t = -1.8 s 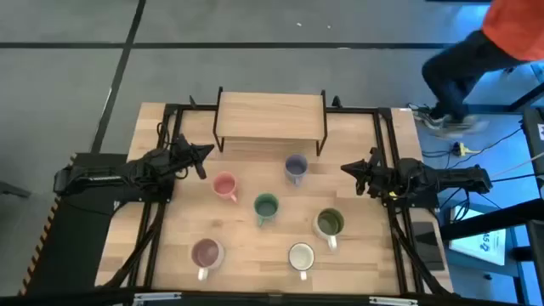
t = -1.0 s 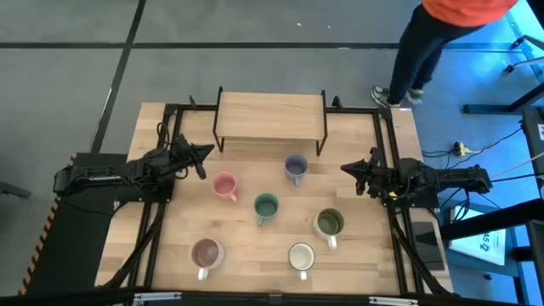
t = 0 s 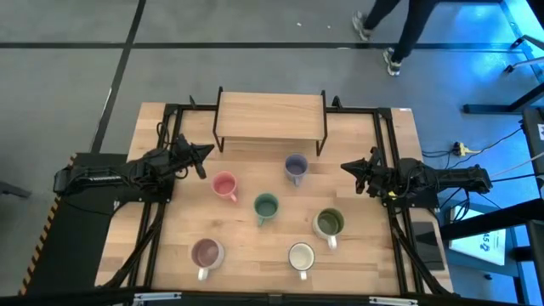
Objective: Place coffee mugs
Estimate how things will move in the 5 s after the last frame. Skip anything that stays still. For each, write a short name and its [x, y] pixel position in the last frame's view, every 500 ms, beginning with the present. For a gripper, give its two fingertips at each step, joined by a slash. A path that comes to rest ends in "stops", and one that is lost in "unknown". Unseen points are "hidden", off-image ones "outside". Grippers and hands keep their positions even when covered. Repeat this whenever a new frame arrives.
robot's left gripper: [215, 146]/[215, 146] [205, 130]/[205, 130] [202, 129]/[202, 129] [195, 122]/[195, 122] [179, 113]/[177, 118] [208, 134]/[209, 137] [201, 151]/[204, 155] [209, 165]/[213, 170] [215, 170]/[219, 175] [219, 174]/[222, 179] [221, 179]/[221, 179]
robot's right gripper: [341, 167]/[341, 167] [358, 156]/[358, 156] [368, 148]/[368, 148] [379, 151]/[379, 151] [405, 130]/[408, 116] [371, 130]/[376, 117] [365, 146]/[369, 135] stops

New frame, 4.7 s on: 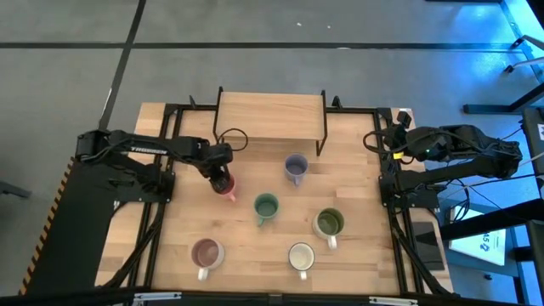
pink mug: [225, 186] [229, 180] [233, 174] [236, 168] [232, 136] [231, 107] [232, 96] stops
robot's left gripper: [220, 178]/[222, 181] [221, 178]/[222, 179] [228, 178]/[229, 178] [232, 163]/[233, 163] [227, 131]/[228, 131] [224, 102]/[224, 102] [225, 93]/[226, 93] stops

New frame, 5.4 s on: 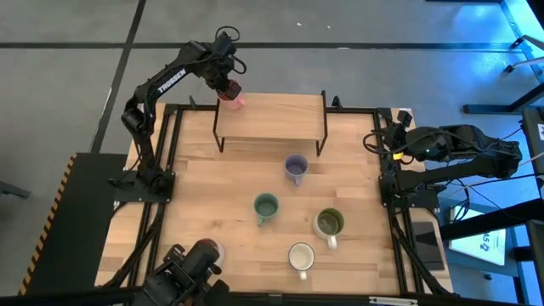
white mug with mauve interior: [207, 256] [207, 256] [207, 256] [207, 256] [207, 256] [207, 256] [207, 256] [207, 256] [207, 255] [207, 253] [211, 244]
robot's left gripper: [224, 91]/[225, 92] [223, 90]/[226, 92] [225, 73]/[230, 76] [234, 67]/[239, 71] [242, 121]/[243, 126] [239, 176]/[238, 185] [217, 209]/[216, 221] [204, 225]/[204, 236] [208, 231]/[207, 242] [204, 233]/[205, 240] [208, 232]/[208, 233]

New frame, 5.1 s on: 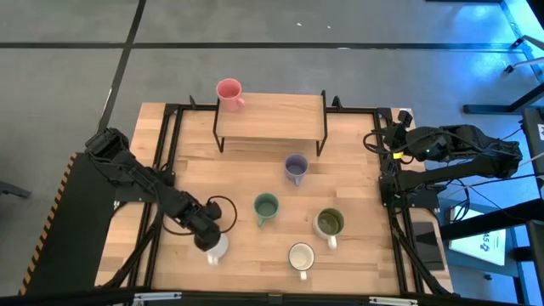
white mug with mauve interior: [212, 242] [217, 230] [225, 212] [234, 175] [229, 131] [229, 124] [229, 120] stops
robot's left gripper: [209, 231]/[209, 232] [213, 222]/[214, 222] [217, 205]/[217, 206] [227, 167]/[228, 167] [219, 126]/[220, 127] [219, 120]/[220, 120] [220, 116]/[221, 116] [218, 114]/[219, 114] [220, 110]/[222, 111] stops

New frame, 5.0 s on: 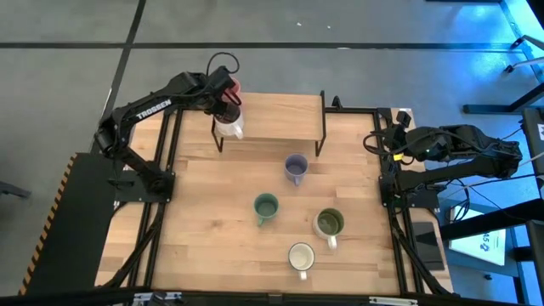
robot's left gripper: [216, 109]/[221, 111] [219, 107]/[224, 109] [216, 103]/[221, 105] [215, 101]/[220, 103] [238, 122]/[241, 126] [277, 173]/[278, 179] [302, 170]/[305, 176] [291, 161]/[294, 166] [273, 171]/[276, 176] [247, 168]/[250, 172] [239, 164]/[243, 169]
robot's right gripper: [365, 146]/[369, 135] [365, 146]/[369, 135] [365, 146]/[369, 135] [365, 146]/[369, 135] [365, 146]/[369, 135] [365, 146]/[369, 135] [365, 147]/[369, 135] [365, 147]/[369, 136] [331, 173]/[329, 161] [320, 176]/[323, 166] [319, 173]/[325, 164]

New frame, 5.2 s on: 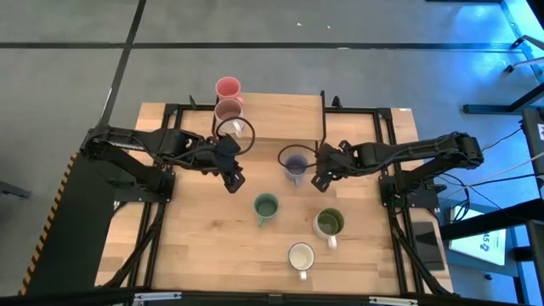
lavender mug: [296, 168] [297, 169] [299, 170] [300, 171] [298, 171] [289, 143] [280, 132] [272, 122] [265, 114] [264, 116] [259, 113]
robot's left gripper: [239, 164]/[243, 169] [240, 164]/[243, 169] [240, 164]/[243, 170] [240, 164]/[243, 170] [243, 158]/[246, 164] [252, 152]/[254, 159] [265, 135]/[267, 142] [274, 130]/[277, 137] [277, 133]/[277, 135] [278, 134]/[279, 135] [276, 129]/[276, 130]
robot's right gripper: [317, 169]/[323, 161] [310, 168]/[318, 162] [305, 166]/[313, 160] [306, 172]/[311, 168] [305, 164]/[305, 164] [299, 134]/[299, 134] [289, 105]/[289, 105] [283, 103]/[283, 103] [279, 106]/[279, 106] stops

